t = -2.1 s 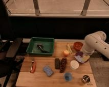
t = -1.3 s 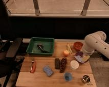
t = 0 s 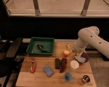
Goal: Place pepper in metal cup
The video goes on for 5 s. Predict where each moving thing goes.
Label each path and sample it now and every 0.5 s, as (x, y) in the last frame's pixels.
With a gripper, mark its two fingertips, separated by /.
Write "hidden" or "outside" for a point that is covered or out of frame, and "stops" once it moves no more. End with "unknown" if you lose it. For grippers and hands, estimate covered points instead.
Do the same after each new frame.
robot's right gripper: (77, 59)/(68, 51) (71, 60)/(62, 53) (70, 59)/(61, 53) (60, 58)/(50, 54) (48, 60)/(38, 57) (44, 63)/(34, 61) (44, 63)/(34, 61) (40, 65)/(30, 63) (40, 67)/(30, 66) (39, 69)/(30, 68) (36, 69)/(34, 68)

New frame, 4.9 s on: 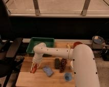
red pepper: (35, 67) (35, 68) (36, 67) (42, 61) (53, 61) (64, 66) (64, 66) (67, 66) (79, 69) (84, 76) (84, 77)
robot's right gripper: (37, 69)/(33, 68) (36, 69)/(35, 69) (37, 68)/(36, 68) (43, 62)/(42, 62) (53, 62)/(52, 62) (64, 67)/(64, 66) (64, 67)/(63, 66) (67, 67)/(67, 67) (79, 70)/(78, 70) (84, 78)/(83, 77) (83, 78)/(83, 77)

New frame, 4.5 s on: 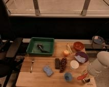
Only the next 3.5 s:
red pepper: (84, 76) (84, 77) (85, 78) (86, 78) (87, 79) (86, 78) (86, 77) (86, 77)
robot's right gripper: (84, 78)/(83, 77) (83, 78)/(83, 77) (84, 78)/(84, 78) (86, 80)/(85, 79) (88, 82)/(85, 78) (91, 86)/(83, 74) (91, 86)/(82, 72) (91, 85)/(83, 71)

